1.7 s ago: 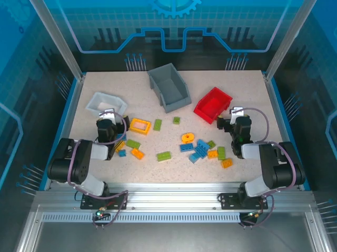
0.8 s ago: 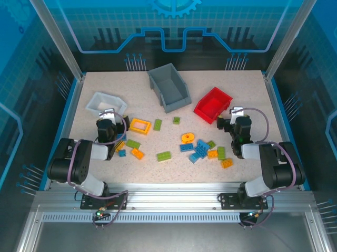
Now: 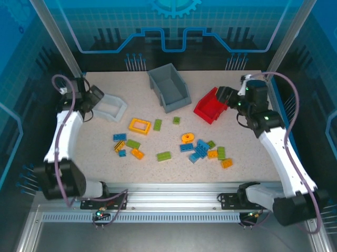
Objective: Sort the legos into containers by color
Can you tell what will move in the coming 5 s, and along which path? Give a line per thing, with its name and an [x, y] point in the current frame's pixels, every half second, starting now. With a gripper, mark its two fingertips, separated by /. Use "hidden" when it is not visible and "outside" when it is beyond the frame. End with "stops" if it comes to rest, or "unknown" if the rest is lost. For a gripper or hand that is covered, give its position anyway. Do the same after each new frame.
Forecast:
white bin: [106, 107] [112, 106] [117, 104] [129, 103] [143, 102] [143, 102] [143, 102] [142, 103] stops
gray bin: [170, 88] [170, 88] [170, 88] [170, 88] [170, 88] [170, 88] [170, 88] [172, 94] [174, 100] [173, 99] [173, 97]
small green lego brick: [176, 120] [176, 120] [176, 120] [176, 120] [176, 120] [176, 120] [176, 120] [176, 122] [175, 125] [175, 127] [175, 129]
robot's left gripper: [83, 108]/[96, 94] [96, 118]/[105, 110] [105, 112]/[107, 111] [124, 104]/[126, 103] [132, 106]/[135, 105] [128, 96]/[137, 93] [151, 84]/[160, 82] [160, 92]/[163, 92] [159, 100]/[161, 100] [159, 99]/[161, 99] [159, 94]/[161, 94]
robot's right gripper: [221, 90]/[234, 95] [211, 107]/[223, 112] [216, 110]/[227, 116] [215, 107]/[222, 109] [219, 107]/[221, 107] [218, 107]/[222, 107] [218, 94]/[228, 95] [216, 101]/[226, 102] [215, 106]/[225, 107] [215, 106]/[225, 107] [215, 115]/[225, 117]

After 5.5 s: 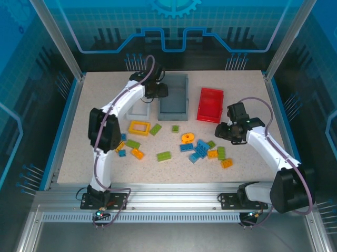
yellow lego window frame: [139, 128] [139, 128] [139, 128] [139, 128] [139, 128] [139, 128] [139, 128] [139, 128] [141, 127] [160, 106] [177, 88]
long green lego brick: [221, 153] [221, 153] [221, 153] [219, 146] [212, 131] [206, 115] hidden hidden hidden hidden [204, 109]
robot's left gripper: [155, 95]/[164, 94] [176, 133]/[186, 133] [181, 142]/[191, 142] [179, 140]/[189, 140] [169, 118]/[179, 117] [135, 130]/[142, 126] [133, 138]/[138, 130] [136, 134]/[139, 127] [137, 133]/[138, 131] [141, 120]/[142, 118] [170, 89]/[172, 89]
robot's right gripper: [218, 133]/[227, 136] [217, 146]/[225, 148] [217, 148]/[224, 150] [221, 143]/[226, 144] [211, 101]/[215, 103] [205, 102]/[213, 103] [183, 113]/[192, 111] [174, 128]/[182, 125] [175, 127]/[182, 124] [182, 122]/[190, 119] [193, 111]/[202, 111]

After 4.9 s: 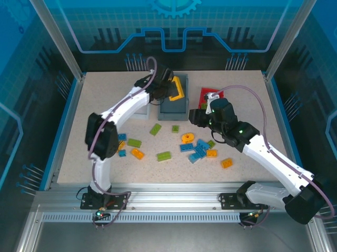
yellow lego window frame: [175, 89] [178, 88] [175, 94] [174, 98] stops
long blue lego brick: [120, 137] hidden hidden hidden hidden [120, 137] [120, 137] [120, 132] [125, 119] [137, 105] [140, 103]
robot's left gripper: [167, 92]/[169, 91] [170, 90]/[171, 90] [168, 91]/[171, 90] [164, 95]/[172, 94] [132, 105]/[143, 98] [109, 143]/[115, 128] [115, 143]/[117, 131] [116, 138]/[116, 133] [121, 111]/[124, 106] [133, 98]/[138, 96] [133, 98]/[143, 94]
robot's right gripper: [191, 112]/[201, 111] [194, 110]/[204, 111] [194, 113]/[204, 113] [196, 114]/[205, 114] [187, 125]/[197, 122] [156, 145]/[165, 136] [155, 144]/[164, 135] [156, 144]/[165, 135] [163, 135]/[173, 128] [173, 126]/[184, 121] [198, 124]/[210, 126]

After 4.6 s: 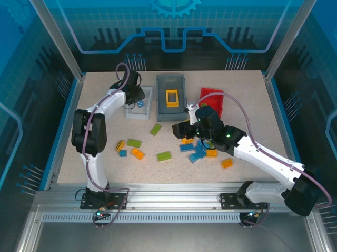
orange lego brick: [226, 163] [226, 163] [226, 163] [221, 158] [192, 130] [170, 108] [171, 110] hidden [170, 110] stops
robot's left gripper: [133, 99]/[140, 95] [135, 96]/[147, 92] [180, 142]/[192, 149] [177, 142]/[190, 149] [141, 120]/[156, 120] [132, 124]/[148, 121] [127, 129]/[142, 125] [113, 148]/[128, 142] [115, 158]/[127, 154] [117, 156]/[126, 154] [121, 154]/[127, 152]
robot's right gripper: [174, 126]/[185, 122] [209, 130]/[221, 134] [224, 158]/[233, 168] [223, 158]/[226, 163] [185, 116]/[189, 117] [166, 107]/[172, 107] [167, 103]/[176, 103] [160, 136]/[170, 131] [154, 150]/[163, 143] stops

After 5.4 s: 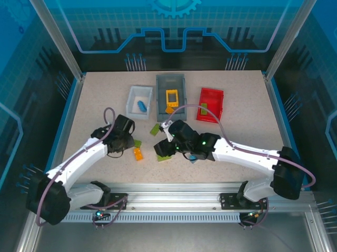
long green lego brick: [155, 129] [155, 129] [155, 129] [155, 129] hidden [155, 132] [174, 124] [192, 116] [211, 108] [212, 111] [213, 112]
robot's left gripper: [123, 145]/[129, 142] [132, 109]/[137, 107] [131, 104]/[141, 101] [121, 120]/[133, 115] [112, 136]/[123, 131] [113, 138]/[124, 133] [113, 138]/[124, 133] [133, 138]/[144, 135] [159, 132]/[170, 132] [168, 135]/[180, 134] [127, 140]/[141, 134]
robot's right gripper: [156, 147]/[164, 141] [162, 133]/[171, 129] [166, 133]/[176, 129] [154, 140]/[166, 135] [149, 133]/[162, 134] [151, 130]/[162, 132] [156, 132]/[160, 132] [175, 120]/[180, 121] [210, 106]/[214, 107] [209, 106]/[218, 107] [184, 117]/[196, 115]

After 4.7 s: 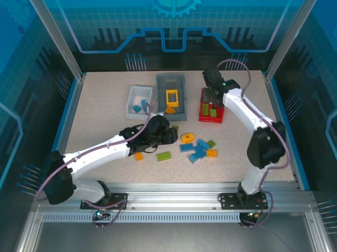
yellow and black striped lego brick: hidden hidden hidden [120, 146] [122, 139] [132, 119] [152, 111] [166, 110] [170, 111] stops
robot's left gripper: [162, 135]/[174, 134] [110, 152]/[125, 143] [118, 155]/[126, 138] [120, 150]/[120, 137] [119, 147]/[118, 142] [129, 118]/[131, 115] [167, 93]/[171, 92] [171, 101]/[175, 101] [167, 101]/[176, 100] [151, 105]/[162, 103] [109, 140]/[119, 135]
robot's right gripper: [207, 99]/[217, 100] [171, 139]/[182, 133] [162, 147]/[172, 140] [154, 150]/[163, 142] [151, 152]/[160, 143] [172, 127]/[183, 123] [185, 116]/[197, 115] [185, 113]/[197, 112] [186, 116]/[198, 115] [178, 130]/[191, 127] [131, 149]/[142, 139]

